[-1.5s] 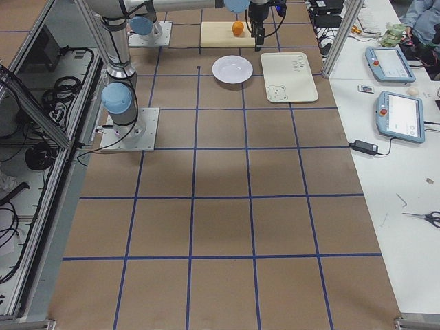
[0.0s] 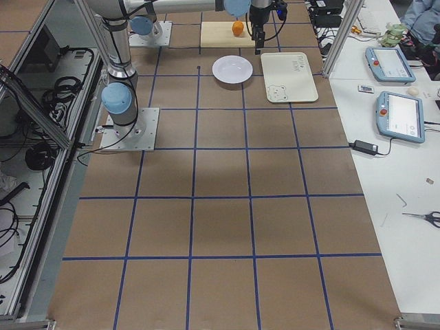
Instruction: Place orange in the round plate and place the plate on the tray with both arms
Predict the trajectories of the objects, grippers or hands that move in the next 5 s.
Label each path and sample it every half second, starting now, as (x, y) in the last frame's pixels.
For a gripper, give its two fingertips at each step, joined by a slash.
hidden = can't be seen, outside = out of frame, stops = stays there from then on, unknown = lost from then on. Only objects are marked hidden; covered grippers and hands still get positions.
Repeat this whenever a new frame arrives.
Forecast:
orange: (238, 28) (238, 28) (238, 28) (238, 28) (238, 28) (238, 28) (238, 28) (238, 28) (238, 28) (239, 27) (247, 27)
robot's left gripper: outside outside outside outside outside outside/(241, 3) (240, 7)/(241, 14) (240, 19)/(241, 26) (239, 26)/(240, 33) (240, 24)/(242, 30) (247, 26)/(251, 32)

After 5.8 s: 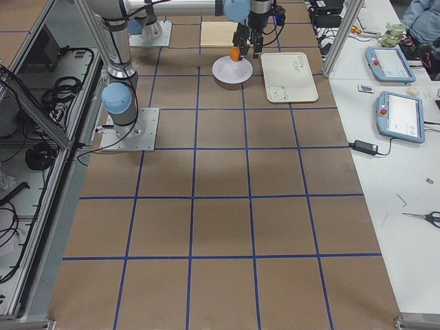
orange: (236, 54) (235, 63) (235, 66) (235, 66) (235, 66) hidden hidden hidden hidden hidden hidden
robot's left gripper: (235, 53)/(240, 60) (235, 54)/(242, 62) (247, 23)/(253, 32) outside/(261, 4) outside outside outside outside stops
robot's right gripper: (253, 45)/(255, 58) (252, 45)/(255, 58) (253, 46)/(256, 59) (253, 53)/(255, 67) (245, 60)/(245, 75) (237, 70)/(236, 85) (236, 73)/(233, 88) (234, 71)/(231, 85) (233, 76)/(231, 84) (233, 79)/(232, 83) (236, 78)/(235, 79)

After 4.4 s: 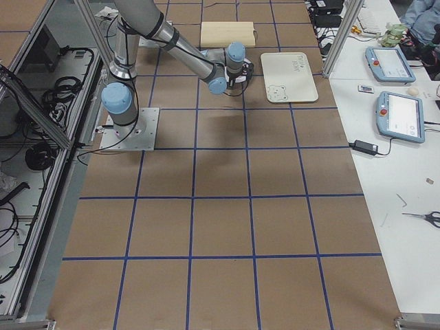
white round plate: (232, 69) (238, 67) (245, 64) (253, 59) (270, 62) (285, 70) stops
robot's right gripper: (233, 79)/(232, 84) (235, 78)/(235, 80) (245, 72)/(245, 73) (254, 65)/(254, 66) (274, 65)/(274, 66) (286, 73)/(286, 74) (287, 78)/(287, 80) (291, 75)/(287, 88) (287, 65)/(285, 81) (265, 44)/(266, 58) (253, 34)/(255, 48)

